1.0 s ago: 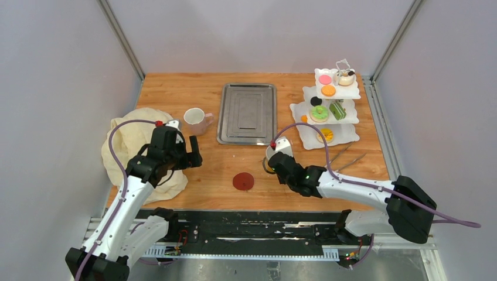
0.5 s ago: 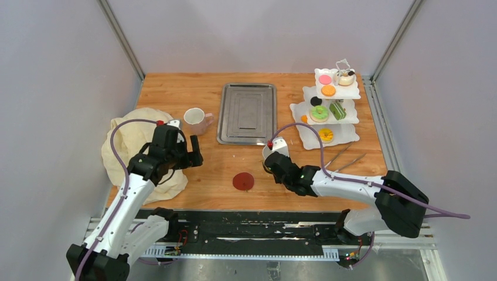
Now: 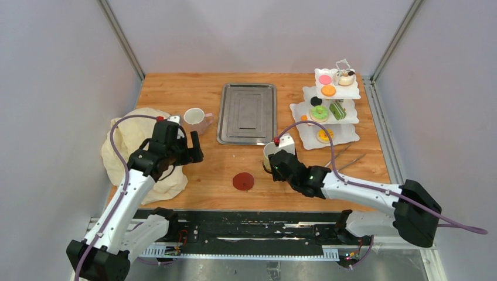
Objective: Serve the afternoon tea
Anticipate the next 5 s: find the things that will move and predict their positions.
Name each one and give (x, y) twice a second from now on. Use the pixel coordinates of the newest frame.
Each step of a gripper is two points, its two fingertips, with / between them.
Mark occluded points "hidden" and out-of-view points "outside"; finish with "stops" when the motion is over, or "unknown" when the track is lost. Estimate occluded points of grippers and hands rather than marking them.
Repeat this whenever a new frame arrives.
robot's left gripper: (180, 158)/(202, 154) (186, 145)/(209, 139) (205, 130)/(225, 119) (216, 125)/(232, 110) (219, 125)/(231, 109) (213, 127)/(222, 109) (209, 130)/(216, 111) (203, 139)/(209, 122) (195, 146)/(203, 128) (195, 139)/(209, 124) (198, 138)/(207, 131)
robot's right gripper: (274, 168)/(285, 164) (279, 160)/(294, 156) (287, 158)/(303, 154) (294, 160)/(310, 156) (302, 166)/(318, 162) (304, 167)/(320, 163) (303, 170)/(318, 166) (295, 173)/(310, 167) (291, 176)/(304, 169) stops

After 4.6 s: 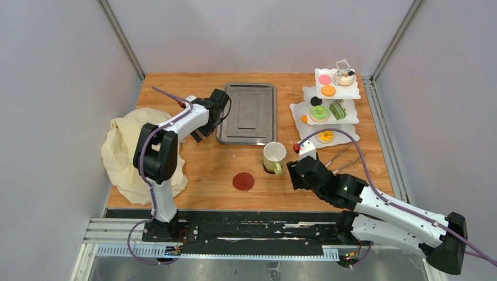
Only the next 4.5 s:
robot's left gripper: (197, 138)/(210, 125) (200, 138)/(204, 134) (197, 135)/(201, 134) (223, 177)/(226, 179) (236, 183)/(239, 185) (235, 186)/(238, 187) (235, 187)/(239, 188) (226, 185)/(244, 192) (212, 164)/(235, 172) (188, 142)/(213, 141)
robot's right gripper: (292, 174)/(305, 168) (294, 174)/(306, 169) (300, 166)/(312, 162) (308, 159)/(325, 156) (307, 160)/(325, 157) (310, 161)/(328, 159) (309, 162)/(328, 159) (304, 161)/(324, 157) (306, 128)/(330, 125) (313, 126)/(336, 126)

